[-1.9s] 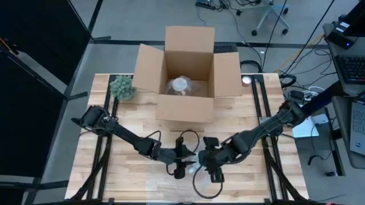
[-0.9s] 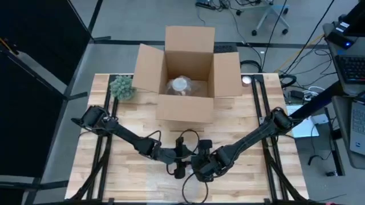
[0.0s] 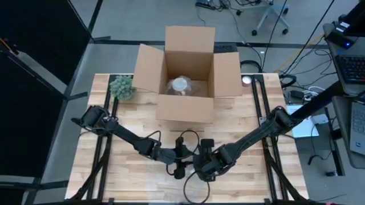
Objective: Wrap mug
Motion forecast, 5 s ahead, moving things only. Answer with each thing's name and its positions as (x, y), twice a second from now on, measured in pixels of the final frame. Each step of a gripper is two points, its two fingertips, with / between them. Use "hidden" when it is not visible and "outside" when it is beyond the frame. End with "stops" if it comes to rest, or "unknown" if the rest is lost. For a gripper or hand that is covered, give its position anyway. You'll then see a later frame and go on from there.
left gripper: (196, 154)/(196, 162) (196, 154)/(196, 162) (184, 157)/(184, 165) (172, 160)/(172, 167) (140, 169)/(140, 177) (145, 166)/(144, 174) (155, 167)/(154, 174) (163, 169)/(162, 174) (162, 172)/(162, 175) (157, 175)/(156, 176) (155, 175)/(154, 176)
right gripper: (193, 158)/(194, 162) (203, 164)/(204, 168) (200, 165)/(200, 168) (197, 166)/(197, 168) stops

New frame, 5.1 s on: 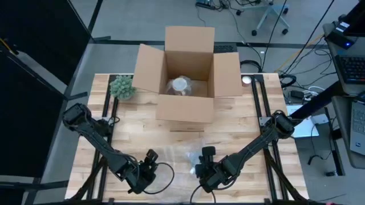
bubble wrap sheet: (178, 170) (178, 170) (178, 170) (178, 170) (178, 170) (178, 170) (182, 169) (188, 168) (193, 167) (195, 166) (197, 165)
left gripper: (155, 174)/(154, 176) (153, 177)/(152, 179) (152, 176)/(152, 178) (153, 174)/(152, 176) (153, 173)/(152, 175) (153, 171)/(153, 173) (164, 169)/(164, 170) (182, 165)/(181, 166) (196, 161)/(196, 163) (199, 160)/(199, 161) (202, 158)/(202, 160)

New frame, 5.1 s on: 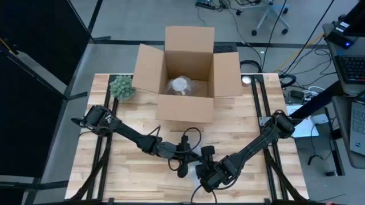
left gripper: (202, 158)/(202, 159) (201, 160)/(201, 162) (200, 162)/(200, 164) (200, 162)/(200, 163) (200, 161)/(200, 163) (200, 161)/(200, 163) (200, 161)/(200, 163) (200, 161)/(200, 163) (200, 161)/(200, 163) (194, 160)/(194, 161) (188, 159)/(188, 160)

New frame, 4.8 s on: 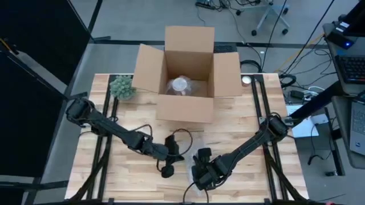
left gripper: (185, 158)/(185, 159) (193, 160)/(193, 162) (199, 162)/(199, 163) (201, 162)/(201, 164) (200, 162)/(200, 164) (200, 162)/(200, 164) (200, 158)/(200, 160) (200, 154)/(200, 155) (201, 155)/(201, 157) stops
right gripper: (192, 166)/(193, 173) (192, 166)/(192, 173) (192, 165)/(192, 172) (196, 166)/(197, 174) (197, 173)/(198, 180) (195, 167)/(196, 175) (194, 165)/(195, 174) (194, 165)/(195, 174) (194, 164)/(195, 173) (197, 161)/(197, 170) (193, 164)/(194, 172)

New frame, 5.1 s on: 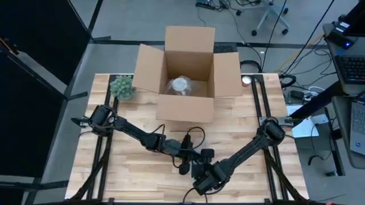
pale mug: (199, 163) (199, 163) (199, 163) (199, 163) (199, 163) (200, 163) (200, 163) (199, 163) (200, 164) (203, 170) (207, 176)
bubble wrap sheet: (200, 165) (200, 165) (200, 165) (200, 165) (200, 165) (201, 165) (201, 165) (200, 165) (200, 165) (204, 171) (207, 177)
left gripper: (202, 157)/(202, 158) (202, 157)/(202, 159) (202, 158)/(202, 159) (202, 158)/(202, 159) (202, 158)/(202, 159) (202, 158)/(202, 159) (202, 158)/(202, 159) (202, 158)/(202, 159) (201, 158)/(201, 160) (194, 164)/(194, 166) (186, 169)/(186, 171)
right gripper: (192, 165)/(193, 173) (194, 164)/(194, 173) (195, 163)/(196, 172) (197, 155)/(197, 163) (199, 149)/(198, 158) (204, 152)/(203, 161) (198, 164)/(198, 173) (192, 165)/(193, 174) (193, 167)/(193, 174) (200, 176)/(201, 181) (208, 185)/(209, 189)

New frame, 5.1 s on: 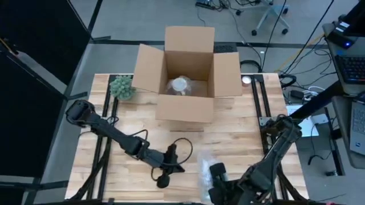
pale mug: (208, 177) (194, 133) (194, 61) (193, 78) (188, 81) (191, 84) stops
bubble wrap sheet: (208, 178) (194, 131) (194, 60) (193, 76) (188, 80) (191, 83) stops
open cardboard box: (188, 77) (188, 77) (188, 77) (188, 77) (181, 76) stops
bubble-wrapped white cup: (180, 86) (180, 86) (180, 86) (180, 86) (173, 86) stops
left gripper: (185, 170)/(185, 172) (179, 175)/(179, 177) (181, 172)/(180, 174) stops
right gripper: (210, 187)/(210, 191) (201, 140)/(201, 143) (190, 65)/(191, 69) (187, 79)/(188, 81) (184, 79)/(185, 83) (186, 71)/(190, 81) (199, 69)/(201, 83) (212, 100)/(210, 113) (217, 116)/(217, 122) (221, 123)/(221, 126) (223, 126)/(224, 129)

